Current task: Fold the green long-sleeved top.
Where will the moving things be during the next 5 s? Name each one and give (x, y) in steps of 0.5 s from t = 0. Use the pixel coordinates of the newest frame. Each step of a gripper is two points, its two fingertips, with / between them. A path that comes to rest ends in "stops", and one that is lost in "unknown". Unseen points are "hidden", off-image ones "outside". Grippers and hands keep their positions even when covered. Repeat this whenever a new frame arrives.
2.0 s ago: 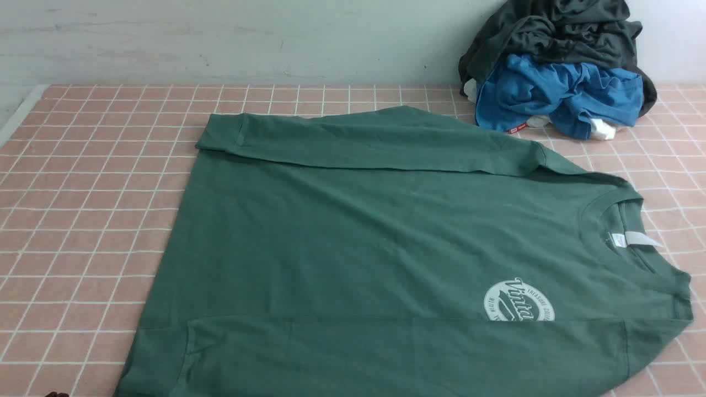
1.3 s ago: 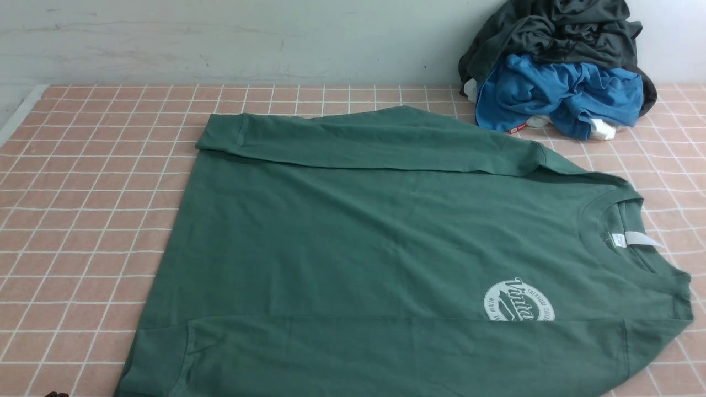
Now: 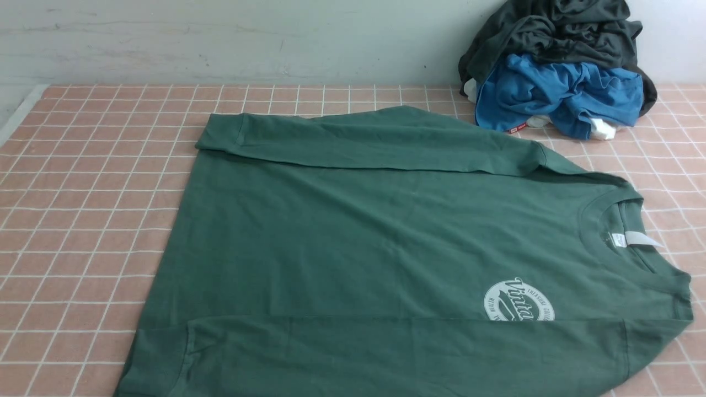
robot's left gripper: outside (115, 283)/(115, 283) (140, 344)/(174, 347) (164, 312)/(165, 312) (184, 198)/(185, 198) (190, 142)/(223, 142) (211, 139)/(229, 134) (214, 131)/(214, 131) (187, 132)/(187, 132) (179, 231)/(181, 232) (144, 222)/(176, 230)
robot's right gripper: outside outside (613, 326)/(613, 326) (611, 324)/(611, 324) (611, 321)/(611, 321) (609, 316)/(609, 316) (608, 316)/(608, 316) (608, 313)/(608, 313) (607, 311)/(607, 311) (616, 302)/(616, 302) (614, 329)/(614, 329)

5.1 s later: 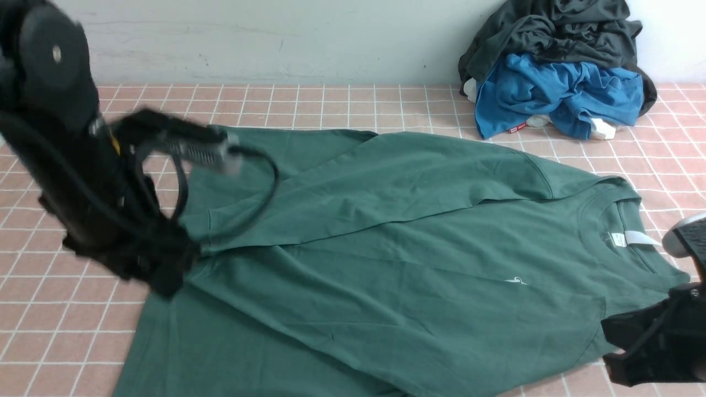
green long-sleeved top: (382, 267) (382, 267) (382, 267) (388, 261) (395, 256) (387, 252) (381, 257) (381, 260) (384, 262) (387, 248) (384, 210)
robot's left gripper: (139, 273)/(172, 286) outside (154, 388)/(155, 389) (139, 324)/(139, 324) (131, 322)/(131, 322) (88, 283)/(89, 283) (143, 352)/(145, 353) outside outside (115, 250)/(116, 250) (181, 98)/(181, 98)
robot's right gripper: (613, 331)/(613, 331) (570, 347)/(570, 347) (568, 349)/(568, 349) (586, 368)/(593, 345) (567, 361)/(569, 333) (621, 270)/(621, 268) (601, 233)/(602, 232) (580, 254)/(581, 253) (581, 257)/(582, 256) (594, 275)/(595, 274) (539, 152)/(540, 151)

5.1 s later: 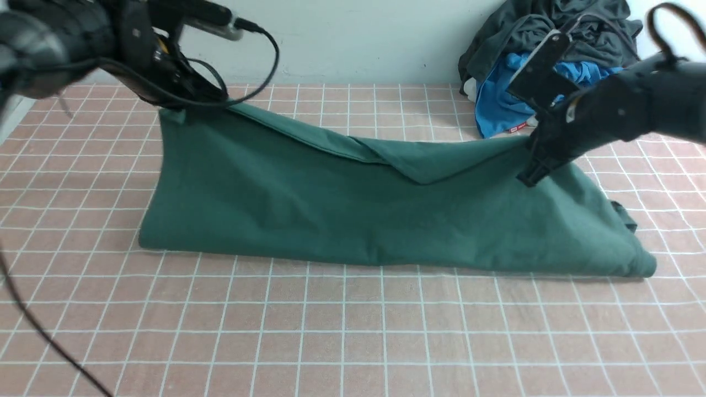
green long-sleeved top: (384, 202) (397, 204) (396, 204) (394, 203) (393, 203) (393, 203) (391, 203) (410, 203) (480, 200) (417, 196) (399, 208)
robot's left gripper: (194, 103)/(195, 103) (185, 101)/(216, 108) (238, 128)/(242, 129) (267, 168)/(267, 168) (230, 124)/(230, 124) (150, 149)/(151, 149) outside outside (44, 268)/(45, 268) (103, 279)/(103, 279) (103, 281)/(103, 281)
robot's right gripper: (532, 150)/(533, 149) (519, 139)/(535, 124) (443, 185)/(444, 184) (442, 135)/(443, 135) (539, 135)/(543, 134) (608, 237)/(620, 236) (603, 246)/(642, 245) (613, 225)/(617, 225) (698, 84)/(703, 83) (347, 114)/(351, 113) (292, 127)/(316, 118)

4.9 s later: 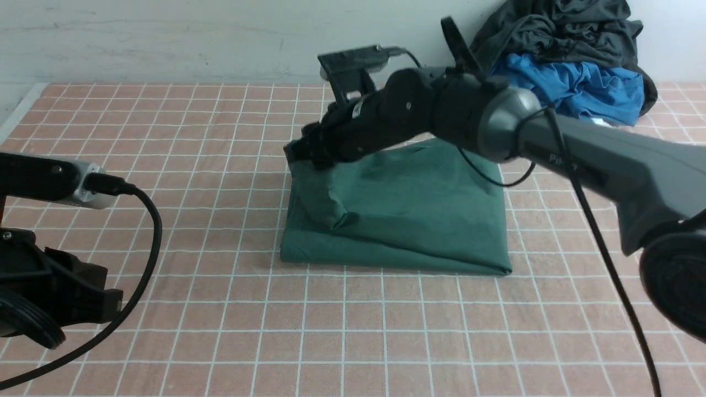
robot's left gripper: (103, 281)/(103, 281) (80, 261)/(80, 261) (62, 248)/(62, 248) (72, 270)/(72, 270) (59, 280)/(59, 280) (59, 280)/(59, 280) (61, 289)/(61, 289) (61, 290)/(62, 290) (47, 317)/(47, 317) (34, 381)/(34, 381) outside
robot's right gripper: (297, 152)/(317, 145) (304, 192)/(312, 189) (287, 171)/(287, 171) (438, 123)/(438, 123) (557, 247)/(557, 247) outside outside outside stops

